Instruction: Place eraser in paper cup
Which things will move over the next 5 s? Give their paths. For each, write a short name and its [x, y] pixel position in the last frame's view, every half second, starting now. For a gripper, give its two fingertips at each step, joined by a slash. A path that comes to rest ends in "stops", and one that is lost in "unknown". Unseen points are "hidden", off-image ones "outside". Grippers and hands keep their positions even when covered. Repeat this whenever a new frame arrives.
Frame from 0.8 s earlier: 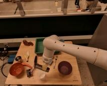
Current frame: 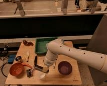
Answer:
black and gray eraser: [42, 69] [42, 68] [42, 66] [42, 65] [42, 63] [42, 62] [42, 61] [42, 61] [42, 63] [41, 63] [40, 63]
robot's right gripper: [45, 71]/[45, 72] [44, 69]/[44, 70] [45, 64]/[44, 65] [46, 61]/[46, 62] [46, 60]/[46, 61] [46, 61]/[46, 62] [46, 61]/[46, 62] [46, 61]/[46, 62] [45, 64]/[45, 65] [45, 63]/[45, 64] [45, 64]/[45, 65]

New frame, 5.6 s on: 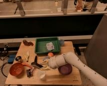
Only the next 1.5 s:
black and gray eraser: [37, 66] [37, 69] [38, 69] [37, 70]
robot's right gripper: [41, 67]/[41, 68] [40, 71]/[41, 71] [41, 71]/[41, 72] [41, 72]/[41, 73]

